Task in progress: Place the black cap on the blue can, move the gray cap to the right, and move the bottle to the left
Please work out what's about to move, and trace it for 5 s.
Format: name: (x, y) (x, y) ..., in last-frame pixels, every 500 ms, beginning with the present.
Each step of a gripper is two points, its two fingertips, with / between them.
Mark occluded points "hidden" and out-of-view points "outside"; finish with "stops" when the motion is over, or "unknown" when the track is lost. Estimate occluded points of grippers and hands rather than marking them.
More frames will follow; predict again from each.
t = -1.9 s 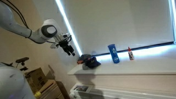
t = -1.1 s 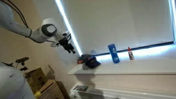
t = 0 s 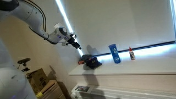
black cap: (94, 63) (95, 63) (95, 63) (95, 64) (95, 64) (95, 64) (95, 64) (95, 63) (97, 62) (98, 61) (98, 50)
gray cap: (91, 65) (92, 65) (92, 66) (93, 66) (93, 66) (93, 66) (93, 66) (93, 66) (95, 66) (96, 65) (97, 65)
robot gripper: (78, 49)/(81, 49) (86, 60)/(88, 59) (87, 58)/(88, 57) (87, 57)/(89, 57) (88, 60)/(90, 59) (90, 61)/(91, 60) (89, 62)/(91, 61) (90, 61)/(91, 61) (92, 60)/(93, 59) (93, 58)/(94, 57) (92, 47)/(93, 46)

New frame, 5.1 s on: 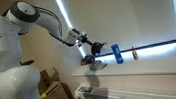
black cap: (97, 48) (99, 37) (103, 40) (105, 48) (106, 58) (107, 66) (107, 66) (107, 66) (108, 66) (109, 67) (110, 67)
blue can: (117, 54) (117, 54) (117, 54) (117, 54) (117, 54) (117, 54) (118, 54) (118, 54) (118, 54) (120, 55) (121, 55)
gray cap: (98, 65) (98, 65) (98, 65) (98, 65) (98, 65) (98, 65) (98, 66) (98, 66) (99, 66) (100, 67) (101, 67)
robot gripper: (92, 45)/(93, 44) (93, 34)/(93, 33) (97, 38)/(97, 37) (99, 39)/(100, 38) (101, 40)/(102, 38) (102, 41)/(104, 38) (100, 45)/(102, 41) (98, 48)/(100, 43) (95, 52)/(97, 46) (93, 54)/(96, 49) (97, 51)/(101, 44)

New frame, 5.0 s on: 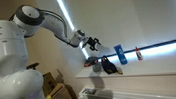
robot gripper: (97, 51)/(101, 44) (100, 51)/(104, 44) (101, 53)/(106, 46) (101, 55)/(107, 49) (99, 55)/(107, 49) (98, 56)/(105, 50) (98, 57)/(105, 52) (99, 59)/(106, 55) (99, 61)/(106, 56) (99, 61)/(107, 57) (100, 62)/(107, 57)

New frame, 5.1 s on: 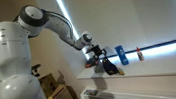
black cap: (111, 67) (110, 67) (101, 54) (109, 47) (117, 40) (123, 35) (126, 39) (127, 43) (113, 42) (101, 38) (101, 42)
robot gripper: (100, 62)/(106, 57) (102, 59)/(104, 58) (96, 47)/(98, 46) (104, 39)/(106, 38) (112, 30)/(114, 30) (120, 24)/(121, 24) (126, 27)/(127, 26) (129, 31)/(130, 31) (113, 30)/(114, 30) (97, 28)/(98, 28) (101, 30)/(101, 31)

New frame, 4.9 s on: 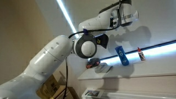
black cap: (100, 40) (104, 45) (105, 42) (108, 39) (111, 36) (111, 33) (107, 39) (102, 46) (102, 50) (105, 49) (108, 48)
blue can: (122, 56) (122, 56) (122, 56) (123, 56) (124, 56) (132, 69) (128, 72) (124, 77) hidden hidden hidden
robot gripper: (99, 29)/(100, 29) (105, 35)/(106, 36) (104, 32)/(105, 33) (104, 29)/(106, 29) (106, 26)/(108, 27) (103, 22)/(105, 22) (100, 27)/(101, 28) (95, 37)/(97, 37) (95, 41)/(96, 41) (98, 40)/(99, 40) (101, 39)/(102, 40)

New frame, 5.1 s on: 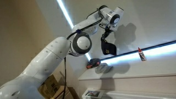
black cap: (108, 48) (115, 53) (121, 58) (126, 61) stops
robot gripper: (102, 39)/(103, 39) (102, 41)/(104, 41) (101, 44)/(105, 43) (100, 47)/(103, 47) (94, 54)/(98, 53) (89, 60)/(94, 59) (93, 61)/(98, 59) (97, 61)/(103, 58) (99, 64)/(104, 61) (100, 64)/(104, 62) (101, 64)/(103, 63)

